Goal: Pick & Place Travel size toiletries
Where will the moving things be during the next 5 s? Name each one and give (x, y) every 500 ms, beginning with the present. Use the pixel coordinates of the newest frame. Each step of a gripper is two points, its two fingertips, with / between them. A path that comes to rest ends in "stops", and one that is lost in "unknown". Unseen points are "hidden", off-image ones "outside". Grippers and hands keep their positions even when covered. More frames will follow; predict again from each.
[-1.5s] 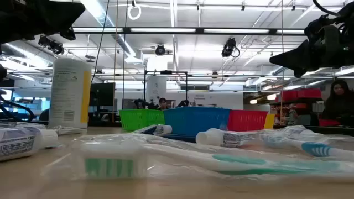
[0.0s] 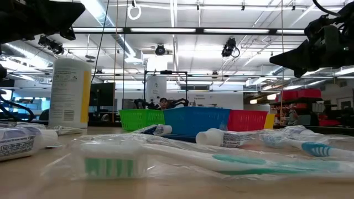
robot's left gripper: (85, 8)/(84, 7) (85, 8)/(84, 7) (85, 8)/(84, 7) (85, 8)/(84, 7) (85, 8)/(84, 7) (85, 8)/(84, 7) (85, 8)/(85, 8) (83, 6)/(82, 5) (94, 21)/(91, 17) (106, 22)/(104, 16) (102, 36)/(100, 30)
robot's right gripper: (270, 61)/(270, 61) (270, 61)/(270, 61) (270, 61)/(270, 61) (270, 61)/(270, 61) (270, 61)/(270, 61) (270, 58)/(270, 58) (270, 48)/(270, 48) (269, 47)/(268, 48) (262, 44)/(262, 47) (259, 30)/(258, 34) (237, 21)/(236, 25)

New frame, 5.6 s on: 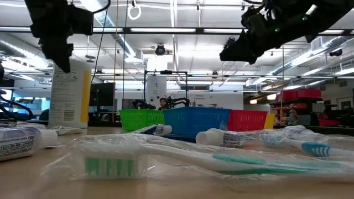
pink toothbrush in wrapper: (49, 130) (46, 130) (44, 130) (42, 130) (70, 102) (109, 75) (151, 87) hidden hidden hidden hidden
robot's left gripper: (67, 73)/(66, 67) (20, 101)/(16, 95) outside outside (35, 109)/(35, 109) (123, 71)/(123, 71) (160, 88)/(160, 88) (156, 118)/(156, 118) (154, 115)/(154, 116) (145, 98)/(144, 98) (129, 88)/(123, 85)
robot's right gripper: (220, 56)/(220, 59) (218, 62)/(219, 67) (217, 60)/(218, 65) (216, 57)/(217, 62) (216, 57)/(217, 61) (215, 54)/(216, 59) (214, 53)/(215, 57) (215, 59)/(217, 63) (216, 59)/(217, 64) (221, 71)/(223, 77) (224, 75)/(225, 82)

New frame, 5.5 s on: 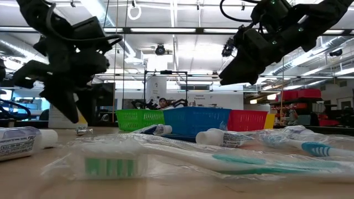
small silvery toiletry item: (84, 131) (84, 131) (112, 113) (150, 102) (181, 105) hidden hidden hidden hidden hidden hidden
blue plastic basket: (196, 122) (196, 122) (196, 122) (196, 122) (196, 122) (187, 122) stops
robot's left gripper: (91, 124)/(78, 123) (85, 136)/(73, 137) (105, 124)/(103, 125) (169, 72)/(168, 73) (194, 108)/(194, 109) (181, 119)/(181, 120) (184, 108)/(183, 110) (169, 85)/(168, 83) (153, 102)/(152, 100) (153, 100)/(152, 99) (157, 97)/(156, 95)
robot's right gripper: (220, 77)/(221, 83) (218, 75)/(219, 82) (218, 75)/(219, 81) (218, 74)/(219, 81) (219, 76)/(220, 82) (220, 78)/(221, 84) (220, 79)/(221, 84) (220, 77)/(221, 83) (245, 75)/(242, 88) (292, 115)/(294, 126) (280, 134)/(286, 142)

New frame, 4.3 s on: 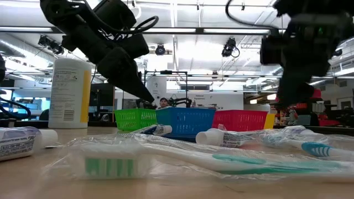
white and purple toothpaste tube: (301, 133) (301, 133) (308, 134) (306, 133) (262, 117) (230, 96) (226, 110) hidden hidden hidden hidden
blue toothbrush in wrapper: (316, 149) (316, 149) (316, 149) (316, 149) (311, 148) (306, 147) stops
robot's left gripper: (153, 101)/(152, 100) (156, 98)/(155, 96) (157, 97)/(156, 95) (157, 97)/(156, 96) (157, 96)/(156, 95) (158, 95)/(157, 94) (158, 95)/(158, 94) (158, 95)/(159, 94) (158, 95)/(159, 94) (165, 87)/(166, 84) (165, 82)/(169, 80)
robot's right gripper: (281, 100)/(281, 112) (277, 122)/(283, 133) (281, 136)/(285, 142) (283, 137)/(283, 137) (252, 99)/(252, 99) (226, 73)/(226, 73) (227, 99)/(227, 99) (224, 105)/(227, 106) (230, 78)/(229, 85) (310, 50)/(289, 65) outside

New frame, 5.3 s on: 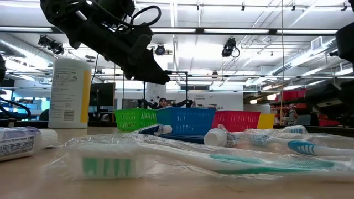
slim dark razor: hidden hidden (253, 67) (256, 95) (260, 113) hidden hidden hidden hidden hidden hidden
robot's left gripper: (165, 82)/(169, 80) (166, 82)/(169, 81) (166, 81)/(169, 80) (168, 80)/(169, 80) (168, 80)/(169, 80) (168, 80)/(169, 80) (164, 87)/(166, 84) (152, 93)/(154, 90) (131, 105)/(135, 101) (138, 96)/(137, 92) (151, 88)/(148, 82)
robot's right gripper: outside (318, 111)/(314, 111) (253, 70)/(254, 69) (255, 96)/(257, 96) (251, 119)/(253, 118) (248, 120)/(254, 120) (228, 86)/(232, 88) (208, 70)/(208, 71) (202, 54)/(203, 56) (202, 55)/(204, 57) (205, 67)/(205, 70)

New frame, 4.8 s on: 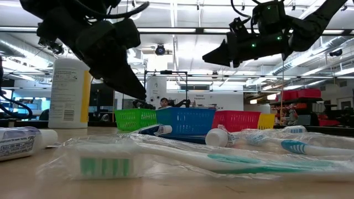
green toothbrush in wrapper: (209, 161) (209, 161) (209, 161) (209, 161) (208, 161) (207, 158) (207, 153) (161, 121) (141, 76) (150, 85) (158, 99)
blue toothbrush in wrapper: (300, 146) (300, 146) (300, 146) (300, 146) (300, 146) (300, 146) (300, 146) (306, 148) stops
white and red toothpaste tube: (224, 138) (224, 138) (224, 138) (224, 138) (224, 138) (224, 138) (223, 138) (218, 137) (207, 136) stops
robot's left gripper: (144, 98)/(144, 93) (161, 81)/(160, 76) (162, 82)/(161, 76) (162, 42)/(153, 21) (176, 121)/(169, 118) (158, 161)/(147, 171) (161, 163)/(158, 167) (128, 114)/(126, 116) (126, 60)/(129, 61) (137, 77)/(140, 80) (142, 107)/(145, 108)
robot's right gripper: (202, 58)/(204, 61) (212, 79)/(211, 83) (221, 76)/(218, 82) (249, 57)/(239, 70) (256, 55)/(245, 71) (256, 56)/(245, 71) (255, 60)/(244, 74) (255, 60)/(244, 74) (255, 60)/(245, 75) (262, 58)/(251, 74) (260, 58)/(249, 73)

